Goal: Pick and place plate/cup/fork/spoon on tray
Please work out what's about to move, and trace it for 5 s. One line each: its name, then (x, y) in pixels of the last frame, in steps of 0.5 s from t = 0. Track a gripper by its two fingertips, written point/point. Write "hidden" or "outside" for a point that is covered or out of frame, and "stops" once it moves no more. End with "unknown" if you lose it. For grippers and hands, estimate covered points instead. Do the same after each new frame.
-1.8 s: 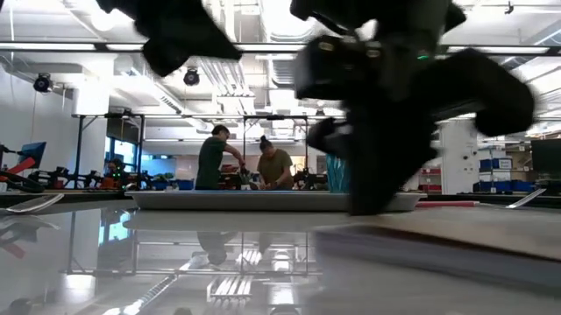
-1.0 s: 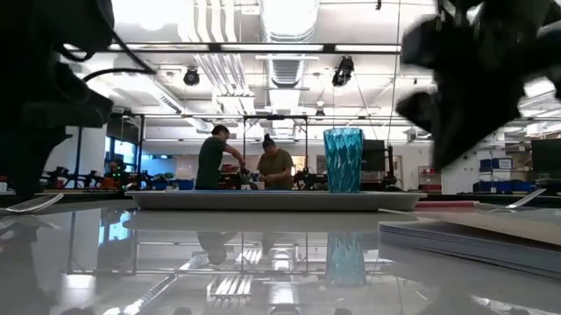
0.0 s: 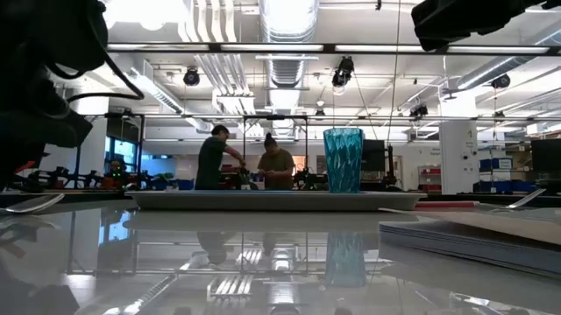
spoon with wooden handle: (25, 206) (46, 174) (102, 136) (270, 92) (322, 121) (318, 159) (317, 184) hidden hidden hidden hidden
robot's left gripper: outside outside (127, 123)/(129, 122) (281, 81)/(283, 80) (324, 115)/(327, 112) (308, 162)/(310, 161) (306, 174)/(313, 170) (306, 172)/(315, 167) (324, 77)/(329, 72) outside outside
robot's right gripper: (419, 22)/(419, 23) (420, 22)/(420, 22) (435, 3)/(434, 3) outside outside outside outside outside outside (441, 78)/(441, 78) (439, 138)/(439, 138)

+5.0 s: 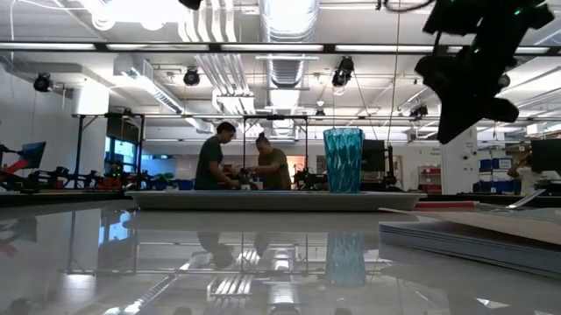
fork with red handle: (477, 204) (477, 204) (477, 204) (477, 204) (479, 204) (490, 205) (503, 207) (509, 208) (508, 208) (506, 208) (492, 169)
robot's right gripper: (439, 138)/(439, 138) (418, 169)/(418, 169) (419, 186)/(419, 186) (418, 198)/(418, 198) (418, 201)/(418, 201) (436, 207)/(436, 207) (458, 206)/(458, 206) (517, 180)/(517, 180) (526, 210)/(508, 205) (515, 224)/(510, 222) (519, 179)/(516, 178)

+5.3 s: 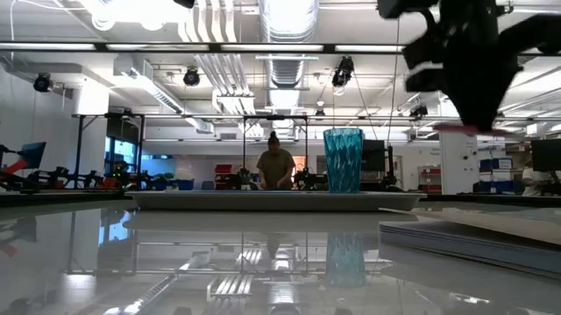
fork with red handle: (479, 130) (429, 142) (379, 153) (368, 179) (361, 192) hidden hidden hidden hidden hidden hidden
robot's left gripper: outside outside outside outside outside outside outside (225, 11)/(222, 9) (173, 21)/(171, 20) (139, 24)/(139, 24) (125, 32)/(125, 32)
robot's right gripper: (482, 137)/(478, 138) (400, 136)/(394, 135) (369, 156)/(364, 154) (365, 180)/(360, 178) (355, 196)/(351, 195) (360, 203)/(347, 200) (338, 146)/(327, 139) (327, 73)/(324, 73) (387, 43)/(387, 43) (430, 32)/(430, 32) (452, 47)/(452, 47)

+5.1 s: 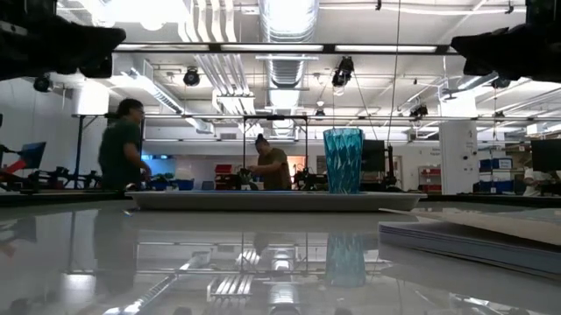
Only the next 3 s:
robot's left gripper: (124, 36)/(124, 36) (127, 51)/(127, 51) (129, 63)/(129, 63) (131, 75)/(131, 75) (131, 85)/(131, 85) (132, 95)/(132, 95) (132, 103)/(132, 103)

